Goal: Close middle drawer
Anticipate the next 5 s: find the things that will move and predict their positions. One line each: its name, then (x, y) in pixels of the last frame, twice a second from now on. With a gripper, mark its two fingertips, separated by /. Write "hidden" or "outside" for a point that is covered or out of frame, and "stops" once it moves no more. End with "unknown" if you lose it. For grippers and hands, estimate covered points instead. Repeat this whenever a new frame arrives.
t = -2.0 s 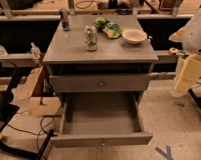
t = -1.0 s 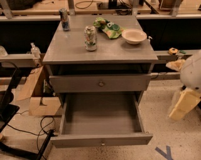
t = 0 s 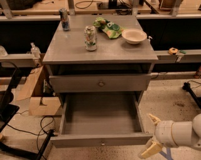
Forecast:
gray wooden drawer with knob: (102, 120) (102, 120) (102, 120) (102, 120) (102, 120) (102, 120) (102, 120) (102, 117) (102, 115) (102, 113) (102, 112)
robot gripper with yellow fingers: (148, 115)/(140, 157) (145, 119)/(136, 158) (142, 129)/(134, 159) (138, 144)/(132, 159) (132, 159)/(129, 159) (125, 152)/(124, 154) (118, 145)/(119, 148) (116, 142)/(117, 144) (114, 138)/(114, 140) (111, 133)/(111, 135) (109, 130)/(110, 132)

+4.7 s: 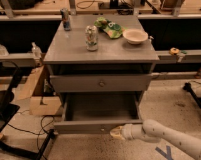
gray wooden drawer with knob: (102, 113) (101, 111) (101, 110) (101, 109) (101, 108) stops
robot gripper with yellow fingers: (110, 132)/(111, 134) (109, 129)/(109, 131) (107, 126)/(108, 128) (106, 123)/(107, 125) (106, 120)/(106, 122) (105, 119)/(106, 121) (105, 119)/(105, 121) (105, 122)/(106, 124) (108, 127)/(109, 128) (111, 124)/(111, 126) (112, 121)/(112, 123)

